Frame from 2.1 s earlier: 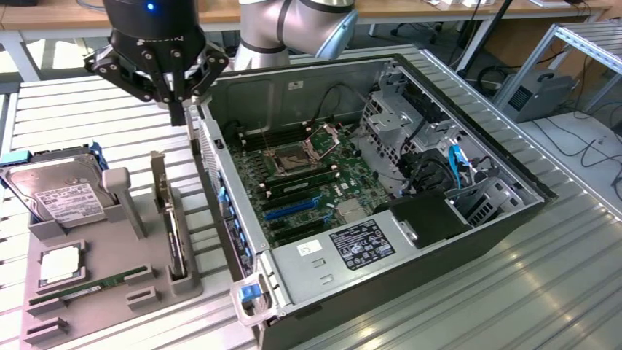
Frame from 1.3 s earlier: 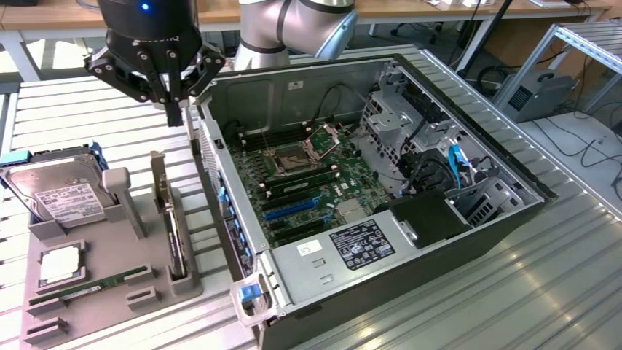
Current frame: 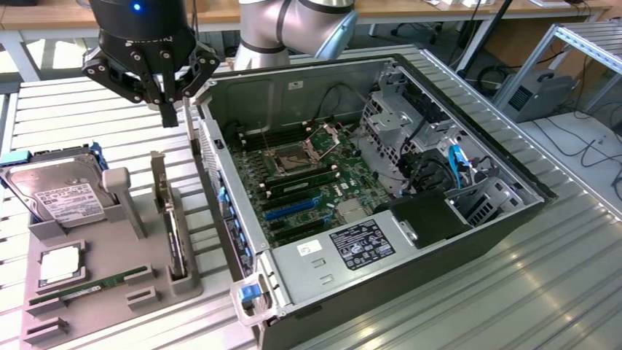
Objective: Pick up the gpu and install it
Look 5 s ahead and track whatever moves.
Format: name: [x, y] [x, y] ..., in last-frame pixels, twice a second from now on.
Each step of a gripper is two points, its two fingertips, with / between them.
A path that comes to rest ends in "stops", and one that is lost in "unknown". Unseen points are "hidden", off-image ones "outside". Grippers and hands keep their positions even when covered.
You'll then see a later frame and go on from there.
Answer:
gripper: [172, 121]/[172, 121] [170, 121]/[170, 121] [168, 122]/[168, 122] [166, 122]/[166, 122] [164, 122]/[163, 122] [162, 123]/[161, 123] [159, 123]/[158, 123] [157, 124]/[156, 124] [153, 124]/[153, 124] stops

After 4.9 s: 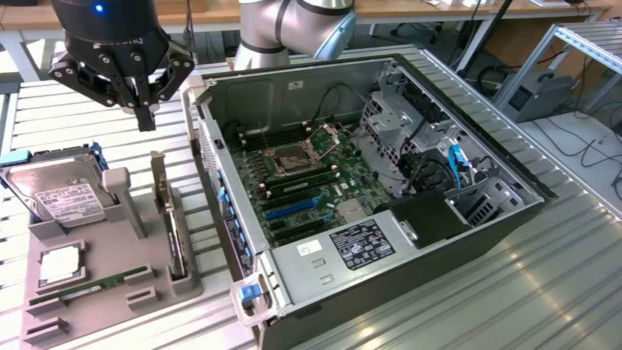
gripper: [149, 125]/[149, 125] [147, 125]/[147, 125] [145, 126]/[144, 126] [143, 126]/[143, 126] [141, 126]/[141, 126] [140, 126]/[139, 126] [139, 127]/[138, 127] [137, 127]/[136, 127] [135, 127]/[134, 127] stops

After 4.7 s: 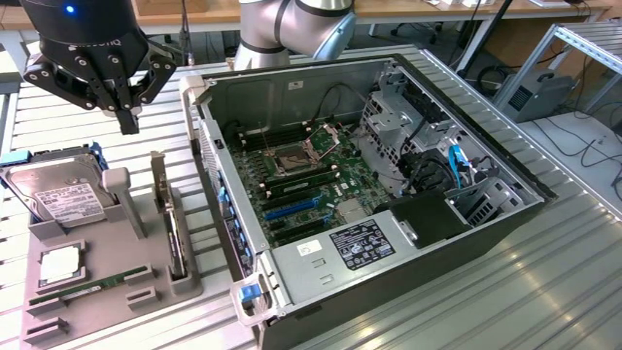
gripper: [132, 128]/[132, 128] [131, 128]/[130, 129] [129, 129]/[128, 129] [127, 130]/[127, 130] [125, 130]/[124, 130] [124, 131]/[123, 131] [122, 131]/[122, 131] [121, 132]/[120, 132] [120, 132]/[119, 132] [118, 132]/[117, 132] [113, 134]/[113, 134]

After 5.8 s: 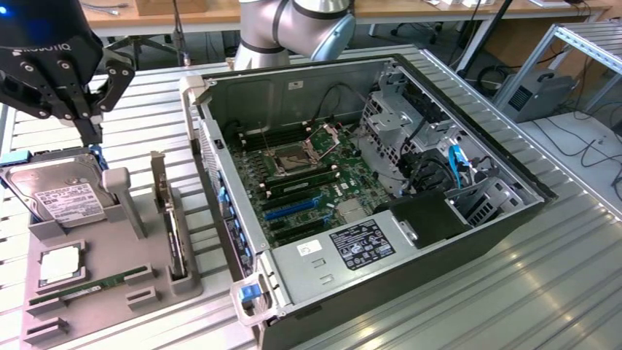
gripper: [99, 137]/[98, 137] [90, 140]/[89, 140] [91, 150]/[90, 150] [92, 155]/[91, 155] [92, 159]/[91, 159] [92, 164]/[92, 164] [93, 170]/[92, 170] [94, 175]/[93, 175] [94, 180]/[93, 180] [95, 185]/[94, 185] [95, 188]/[94, 188]

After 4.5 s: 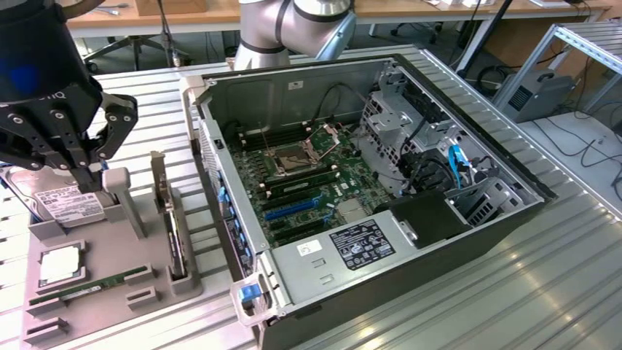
gripper: [95, 185]/[94, 185] [95, 188]/[94, 188] [95, 193]/[95, 193] [96, 198]/[95, 198] [96, 202]/[96, 202] [97, 206]/[96, 206] [97, 206]/[96, 206] [97, 206]/[96, 206] [100, 206]/[93, 207] [117, 201]/[74, 210] [119, 202]/[74, 212]

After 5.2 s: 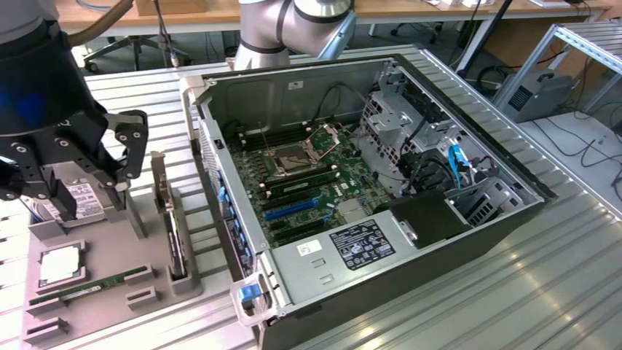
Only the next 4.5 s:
gripper: [120, 203]/[75, 212] [123, 205]/[78, 214] [125, 206]/[81, 215] [128, 206]/[85, 215] [130, 206]/[86, 215] [132, 205]/[89, 214] [134, 205]/[92, 213] [137, 204]/[94, 213] [139, 203]/[97, 212] [142, 203]/[100, 211]

